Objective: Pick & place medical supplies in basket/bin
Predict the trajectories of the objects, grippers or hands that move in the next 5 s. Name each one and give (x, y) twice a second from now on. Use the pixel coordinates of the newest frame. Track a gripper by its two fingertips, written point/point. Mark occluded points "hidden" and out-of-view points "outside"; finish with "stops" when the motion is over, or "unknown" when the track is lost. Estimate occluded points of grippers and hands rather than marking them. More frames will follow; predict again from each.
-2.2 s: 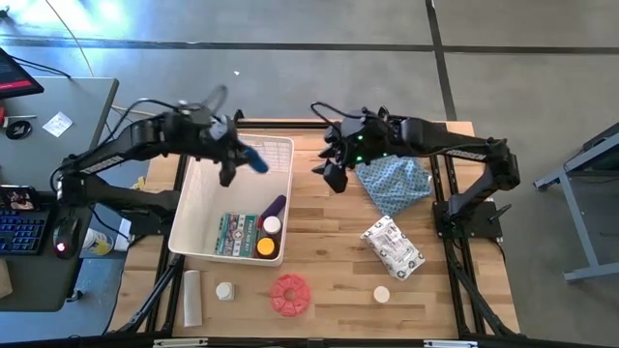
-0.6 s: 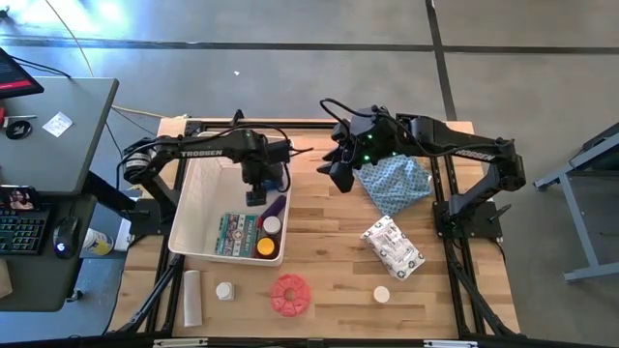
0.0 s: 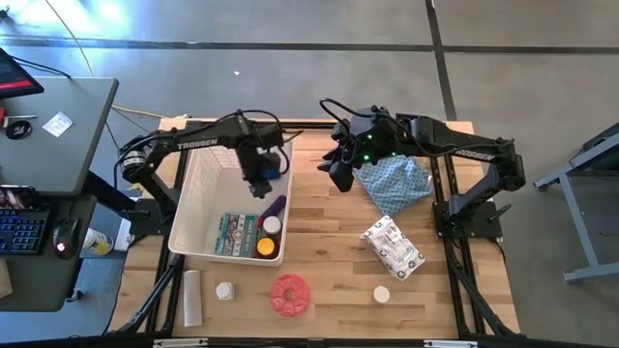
purple bandage roll: (274, 208) (274, 208) (274, 208) (274, 208) (274, 208) (274, 208) (274, 207) hidden hidden (272, 193) (271, 192)
robot's left gripper: (259, 191)/(263, 198) (253, 175)/(257, 181) (256, 194)/(261, 197) (267, 201)/(271, 205) (269, 209)/(274, 213) (263, 205)/(274, 214) (266, 208)/(273, 214) (271, 200)/(274, 204) (268, 180)/(268, 187) (268, 173)/(267, 188) (254, 168)/(256, 185)
robot's right gripper: (319, 168)/(322, 160) (321, 168)/(325, 160) (322, 162)/(326, 155) (322, 162)/(326, 154) (321, 162)/(326, 155) (321, 163)/(326, 155) (322, 163)/(326, 155) (322, 162)/(326, 155) (322, 162)/(326, 155) (321, 162)/(326, 154) (332, 172)/(336, 165)

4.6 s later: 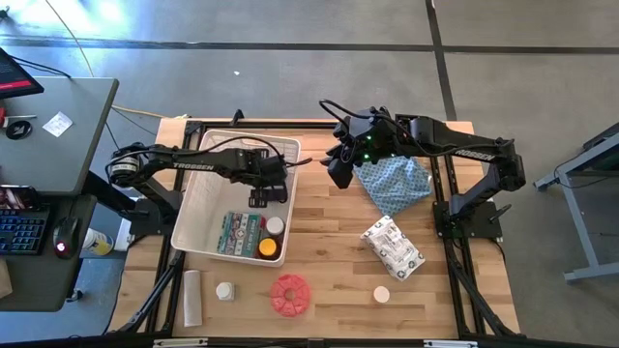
white patterned packet: (393, 247) (393, 247) (393, 247) (393, 247) (393, 247) (393, 247) (387, 245) (367, 246) (362, 246) (361, 246) (356, 248)
robot's left gripper: (267, 171)/(266, 189) (251, 169)/(254, 185) (245, 178)/(249, 188) (234, 176)/(237, 185) (232, 173)/(236, 181) stops
robot's right gripper: (322, 163)/(326, 155) (332, 171)/(336, 164) (331, 171)/(336, 165) (366, 202)/(372, 196) (378, 251)/(395, 240) (388, 254)/(404, 242) (379, 250)/(395, 240) (341, 237)/(352, 230) (365, 237)/(376, 230) (359, 237)/(370, 235) (362, 249)/(368, 247)

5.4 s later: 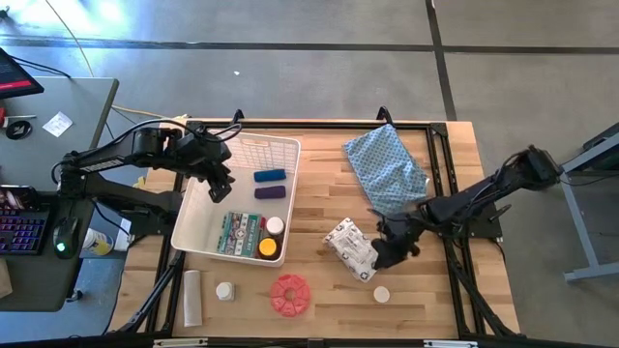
white patterned packet: (353, 249) (353, 249) (353, 248) (343, 240) (335, 235) (334, 235) (329, 232) (323, 225) (337, 207) (341, 162) (335, 124)
robot's left gripper: (230, 172)/(234, 180) (230, 172)/(234, 180) (230, 169)/(235, 178) (230, 169)/(235, 178) (230, 169)/(235, 178) (230, 169)/(235, 178) (230, 169)/(234, 178) (230, 170)/(234, 178) (232, 168)/(237, 177) (253, 140)/(256, 148) (276, 137)/(279, 136)
robot's right gripper: (375, 269)/(383, 269) (374, 267)/(382, 268) (371, 258)/(383, 259) (351, 221)/(359, 224) (358, 228)/(366, 229) (355, 226)/(363, 227) (347, 234)/(353, 235) (342, 223)/(342, 223) (343, 204)/(343, 204) (357, 161)/(357, 161) (356, 123)/(356, 123)

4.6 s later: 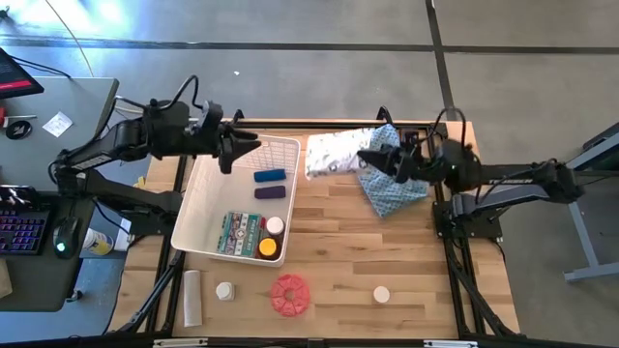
white patterned packet: (340, 153) (334, 117) (332, 119) (330, 120) (323, 120) (311, 120) (299, 119) (265, 136) (231, 153) (216, 159) (213, 158)
robot's left gripper: (258, 136)/(261, 143) (278, 134)/(280, 131) (285, 137)/(291, 128) (304, 124)/(305, 111) (319, 118)/(314, 107) (320, 130)/(318, 125) (295, 120)/(291, 118) (256, 117)/(255, 119) (217, 149)/(223, 155) (207, 146)/(215, 153) (205, 150)/(216, 154)
robot's right gripper: (356, 153)/(356, 153) (359, 117)/(359, 117) (366, 111)/(366, 111) (356, 115)/(356, 115) (354, 114)/(354, 114) (353, 111)/(353, 111) (347, 133)/(346, 130) (347, 137)/(344, 133) (347, 133)/(345, 130) (348, 119)/(348, 116) (348, 122)/(348, 119)

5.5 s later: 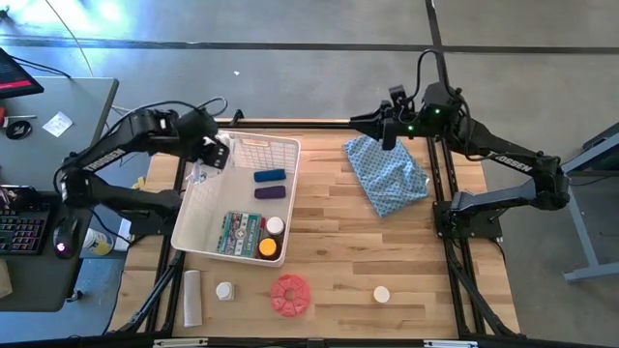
white patterned packet: (210, 158) (223, 178) (228, 188) (226, 193) (225, 194) (223, 199) (221, 204) (221, 205) (223, 197) (227, 188) (228, 188)
robot's left gripper: (205, 152)/(218, 156) (225, 171)/(239, 173) (221, 188)/(235, 183) (218, 193)/(235, 188) (214, 190)/(237, 188) (215, 171)/(232, 178) (223, 207)/(227, 216) (215, 225)/(215, 225) (213, 214)/(213, 217) (220, 198)/(220, 201) (213, 191)/(214, 195)
robot's right gripper: (348, 124)/(348, 120) (348, 128)/(349, 125) (348, 136)/(349, 132) (348, 136)/(349, 132) (349, 144)/(350, 140) (349, 141)/(350, 137) (348, 135)/(350, 132) (348, 133)/(351, 130) (348, 133)/(351, 130) (349, 127)/(352, 124) (349, 127)/(352, 124)

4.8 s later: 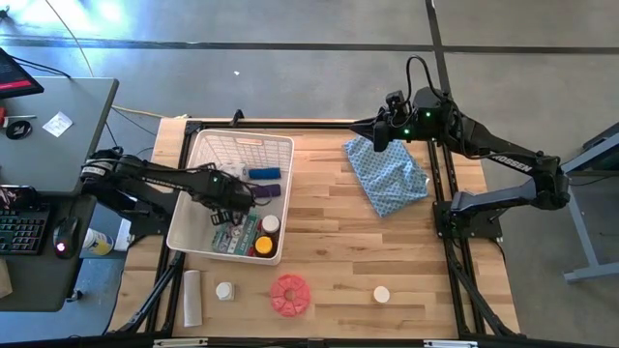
robot's left gripper: (215, 189)/(216, 193) (220, 198)/(221, 202) (261, 193)/(262, 197) (250, 205)/(252, 209) (236, 208)/(237, 212) (242, 206)/(244, 210) (255, 211)/(257, 215) (243, 206)/(244, 210) (243, 165)/(244, 170) (236, 144)/(238, 149) (227, 144)/(228, 152)
robot's right gripper: (349, 127)/(352, 124) (349, 127)/(352, 124) (349, 129)/(352, 126) (349, 131)/(351, 128) (349, 131)/(351, 128) (349, 129)/(352, 127) (349, 129)/(352, 127) (349, 129)/(352, 127) (341, 152)/(343, 147) (309, 173)/(312, 165) (308, 255)/(317, 241)

